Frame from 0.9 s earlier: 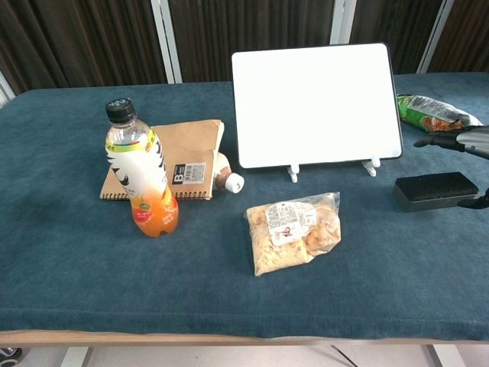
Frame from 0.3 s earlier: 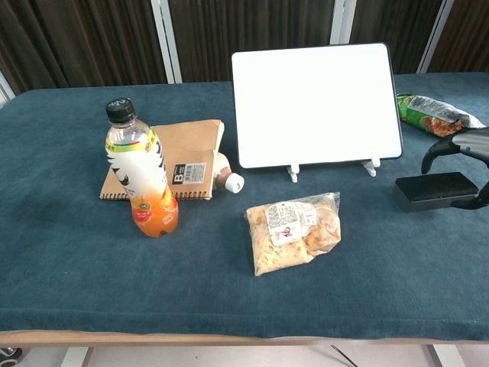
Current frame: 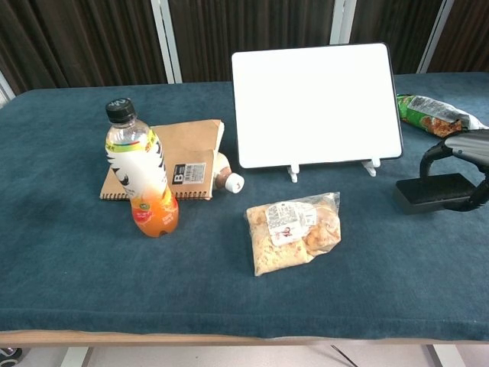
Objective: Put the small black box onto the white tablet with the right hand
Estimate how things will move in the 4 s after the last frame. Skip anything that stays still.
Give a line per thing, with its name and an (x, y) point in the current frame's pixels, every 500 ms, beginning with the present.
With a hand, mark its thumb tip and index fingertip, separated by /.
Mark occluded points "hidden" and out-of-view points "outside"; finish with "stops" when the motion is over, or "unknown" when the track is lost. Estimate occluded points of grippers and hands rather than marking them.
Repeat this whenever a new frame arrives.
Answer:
small black box: (436, 193) (430, 190) (423, 181) (402, 117) (357, 87) (342, 79) (345, 81) stops
five-fingered robot hand: (445, 206)/(424, 180) (438, 203)/(419, 178) (430, 194)/(416, 168) (407, 133)/(396, 103) (363, 102)/(354, 75) (346, 93)/(339, 67) (351, 94)/(337, 52) (359, 97)/(339, 41) (425, 121)/(404, 47)

